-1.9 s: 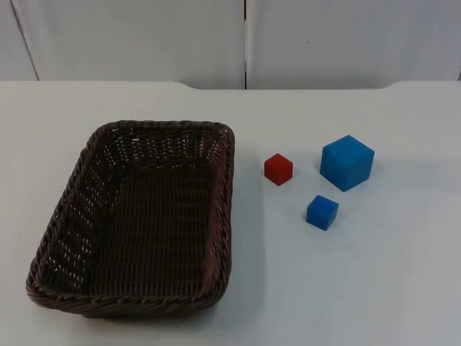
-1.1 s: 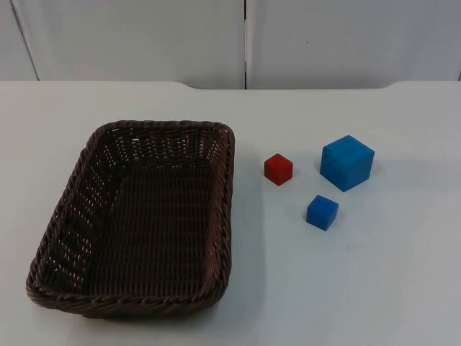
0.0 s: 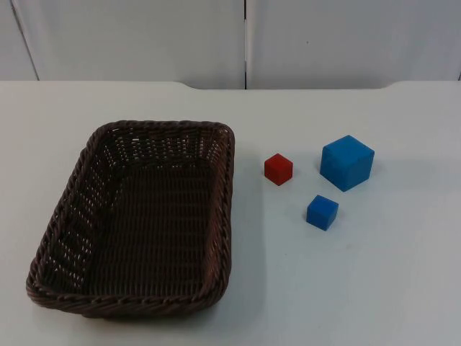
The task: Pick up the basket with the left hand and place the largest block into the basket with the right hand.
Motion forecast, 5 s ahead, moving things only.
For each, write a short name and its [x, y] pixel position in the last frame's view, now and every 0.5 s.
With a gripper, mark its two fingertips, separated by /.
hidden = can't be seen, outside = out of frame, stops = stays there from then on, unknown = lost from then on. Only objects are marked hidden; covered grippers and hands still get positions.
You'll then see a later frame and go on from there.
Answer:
robot's left gripper: outside outside outside outside/[6, 130] outside/[20, 80] outside/[62, 69] [28, 150]/[92, 130] [40, 174]/[100, 155] [54, 216]/[112, 198] [76, 225]/[132, 213] [78, 233]/[129, 223]

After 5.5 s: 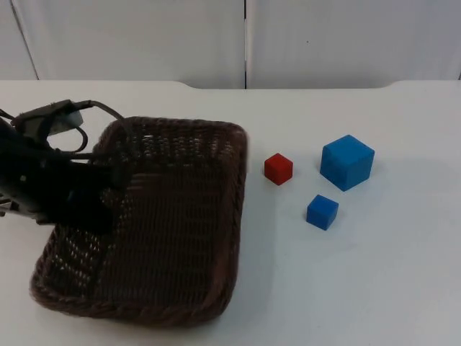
dark brown wicker basket: [148, 222] [159, 186] [160, 152] [155, 171] [140, 182] [124, 195] [121, 199] [122, 197] [124, 195] stops
robot's left gripper: [102, 227]/[111, 225] [120, 217]/[127, 214] [110, 159]/[117, 155] [108, 175]/[116, 170] [94, 179]/[102, 175] [77, 191]/[86, 188] stops

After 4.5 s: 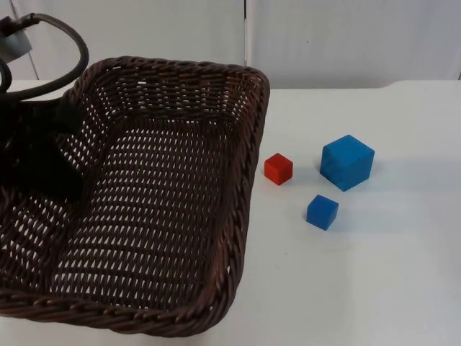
large blue cube: [347, 163] [347, 163] [347, 163] [347, 163] [347, 163] [347, 163] [347, 163] [347, 162] [353, 134] [377, 68] [408, 19]
robot's right gripper: outside outside outside [442, 83]/outside [367, 115]/[419, 96] [339, 151]/[385, 132] [318, 166]/[365, 153] [318, 177]/[361, 165] [330, 150]/[356, 143] [353, 79]/[382, 74] [383, 32]/[415, 27]

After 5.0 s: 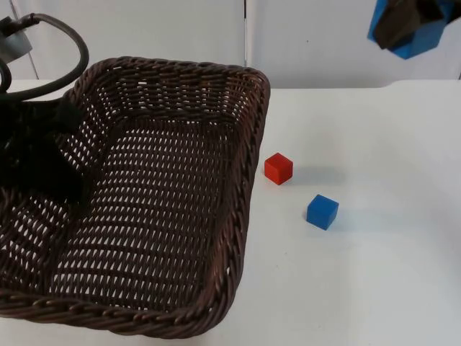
large blue cube: [408, 19] [412, 19] [404, 16] [348, 4] [244, 27] [179, 58] [174, 101] [170, 149] [169, 146] stops
robot's right gripper: [383, 32]/[415, 27] [386, 34]/[418, 28] [381, 32]/[412, 29] outside [184, 23]/[216, 6] [157, 61]/[190, 45] [152, 126]/[183, 111] [138, 130]/[189, 110] [130, 85]/[186, 71] outside outside

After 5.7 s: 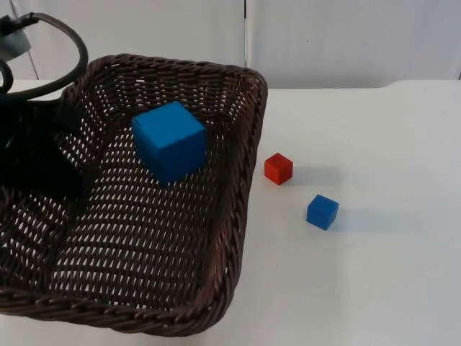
dark brown wicker basket: [121, 195] [151, 223] [161, 245] [161, 254] stops
large blue cube: [170, 143] [193, 177] [194, 206] [193, 215] stops
robot's left gripper: [75, 188]/[84, 185] [114, 209]/[123, 206] [111, 263]/[120, 261] [108, 264]/[118, 262] [85, 272]/[149, 255] [69, 144]/[137, 125] [22, 27]/[100, 2] outside outside outside outside

